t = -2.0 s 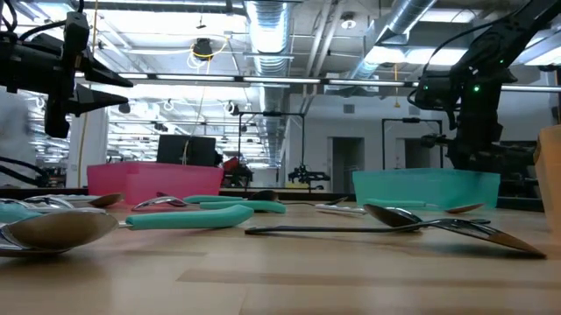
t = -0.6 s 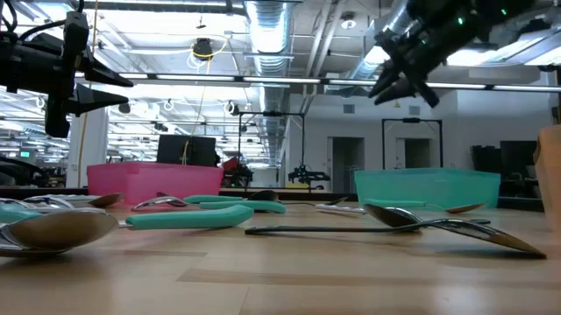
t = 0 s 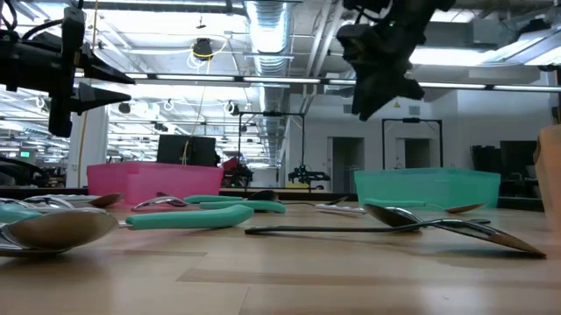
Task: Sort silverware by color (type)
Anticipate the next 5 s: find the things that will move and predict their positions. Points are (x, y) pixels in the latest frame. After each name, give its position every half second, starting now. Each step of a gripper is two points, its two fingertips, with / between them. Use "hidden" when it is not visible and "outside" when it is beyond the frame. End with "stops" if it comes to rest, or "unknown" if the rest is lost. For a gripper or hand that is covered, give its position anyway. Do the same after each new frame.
white-handled spoon: (352, 211) (352, 211) (352, 211) (353, 211) (355, 212) (327, 188) (264, 125) (222, 85) (199, 88) (182, 120) (177, 147)
robot's left gripper: (131, 96)/(134, 84) (131, 96)/(134, 83) (131, 96)/(135, 83) (134, 92)/(136, 78) (134, 91)/(136, 76) (134, 91)/(136, 76) (135, 87)/(136, 71) (134, 90)/(136, 75) (132, 93)/(134, 78) stops
robot's right gripper: (353, 117)/(361, 122) (356, 160)/(378, 168) (350, 185)/(370, 187) (368, 227)/(387, 225) (378, 228)/(379, 228) (333, 196)/(335, 196) (247, 124)/(248, 124) (220, 75)/(222, 76) (194, 87)/(195, 88) (175, 120)/(176, 121) (175, 149)/(176, 149)

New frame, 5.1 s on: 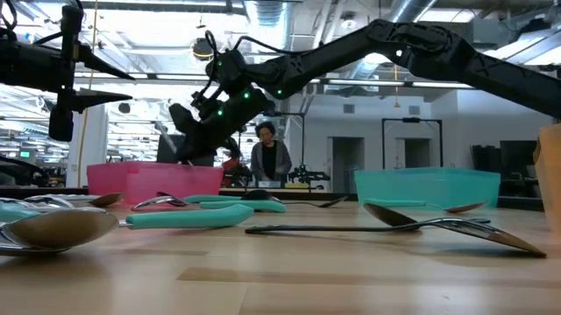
white-handled spoon: (175, 151) (176, 153) (180, 161) (182, 163) hidden hidden hidden hidden hidden hidden hidden
pink plastic bin: (154, 183) (154, 183) (154, 183) (155, 181) (155, 174) (155, 167) (150, 173) (149, 176) stops
robot's left gripper: (132, 95)/(134, 80) (131, 96)/(134, 81) (131, 96)/(134, 81) (131, 96)/(134, 81) (131, 96)/(134, 81) (131, 96)/(134, 81) (131, 96)/(134, 81) (132, 96)/(134, 81) (134, 80)/(134, 62) (111, 86)/(111, 86) (67, 167)/(75, 162)
robot's right gripper: (177, 154)/(178, 155) (181, 159)/(182, 160) (185, 168)/(186, 168) (186, 177)/(187, 177) (187, 177)/(190, 178) (185, 178)/(189, 179) (178, 170)/(182, 171) (187, 131)/(191, 134) (201, 85)/(203, 87) (233, 56)/(234, 59) (259, 30)/(260, 33)

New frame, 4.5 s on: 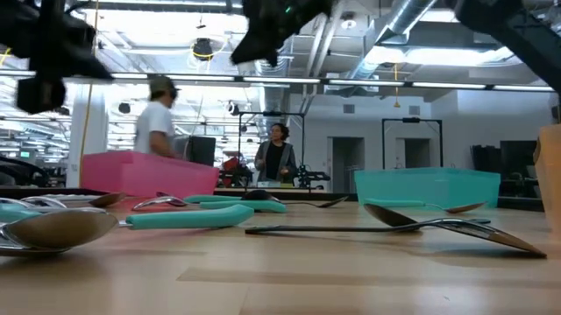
pink plastic bin: (149, 176) (151, 179) (153, 183) (153, 183) (153, 183) (154, 183) stops
white-handled spoon: (56, 206) (56, 206) (56, 206) (56, 206) (55, 206) (73, 183) (103, 143) (134, 103) (163, 53) (183, 13) (194, 12)
teal-handled utensil: (21, 212) (21, 212) (21, 212) (21, 212) (26, 211) (42, 203) (66, 192) (90, 180) (47, 205) (35, 212) (35, 212)
robot's left gripper: (111, 86)/(111, 86) (67, 167)/(75, 162) (56, 154)/(73, 150) (52, 175)/(68, 176) (53, 205)/(67, 210) (64, 202)/(66, 202) (121, 146)/(122, 146) (158, 97)/(159, 97) (173, 49)/(174, 48) outside outside
robot's right gripper: (233, 56)/(234, 59) (259, 30)/(260, 33) (263, 34)/(263, 38) (263, 35)/(264, 38) (267, 38)/(267, 41) (267, 38)/(268, 42) (264, 31)/(264, 34) (263, 30)/(264, 34) outside outside outside

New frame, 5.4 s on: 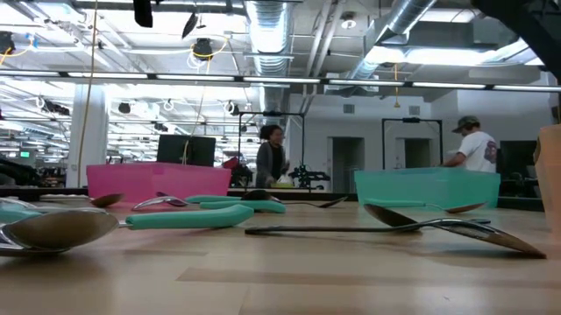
white-handled spoon: (194, 8) (196, 6) (199, 3) (200, 3) (205, 8) (217, 42) (208, 86) (196, 121) (186, 150) (187, 154) (188, 161)
robot's left gripper: outside outside outside outside (197, 29)/(201, 15) (162, 85)/(168, 68) (143, 77)/(146, 58) (134, 77)/(137, 60) (132, 84)/(135, 68) (130, 89)/(134, 75) (128, 92)/(133, 78)
robot's right gripper: outside outside outside outside outside (208, 20)/(210, 24) (201, 67)/(203, 69) (187, 96)/(189, 98) (179, 133)/(181, 135) (185, 138)/(187, 140) (184, 147)/(187, 149)

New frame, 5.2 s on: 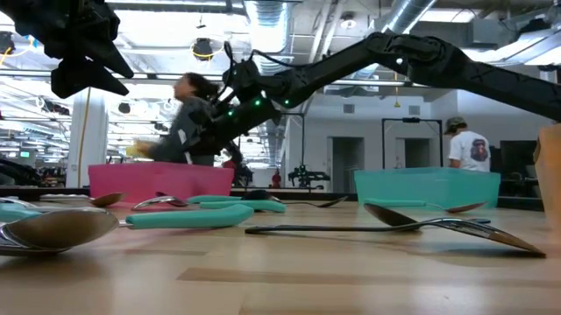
white-handled spoon: (182, 205) (182, 205) (182, 205) (182, 205) (182, 205) (182, 205) (182, 205) (182, 205) (181, 202) (183, 182) (211, 86)
teal-handled spoon: (247, 204) (247, 204) (247, 204) (247, 204) (247, 204) (247, 204) (247, 204) (247, 204) (247, 200) (245, 183) (245, 199)
robot's left gripper: (128, 92)/(132, 78) (126, 94)/(131, 81) (127, 94)/(131, 81) (120, 105)/(119, 89) (185, 121)/(187, 109) (222, 144)/(220, 137) (212, 175)/(208, 174) (205, 204)/(197, 208) (186, 226)/(185, 227) (202, 184)/(201, 184) (226, 91)/(226, 91)
robot's right gripper: (183, 152)/(186, 155) (183, 149)/(188, 153) (180, 142)/(185, 147) (230, 33)/(232, 39) outside outside outside outside outside outside outside

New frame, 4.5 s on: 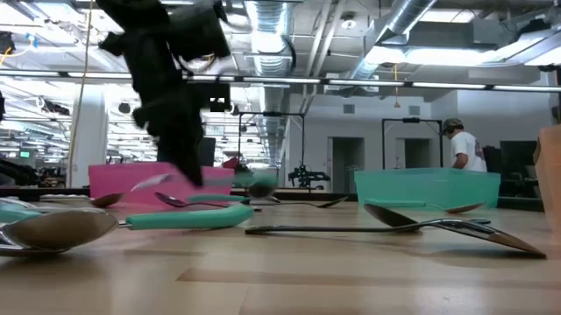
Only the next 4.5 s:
white-handled spoon: (183, 182) (211, 86) hidden hidden hidden hidden hidden hidden hidden hidden
teal-handled spoon: (245, 183) (245, 199) stops
robot's left gripper: (202, 184)/(201, 184) (226, 91)/(226, 91) outside outside outside outside outside outside outside outside

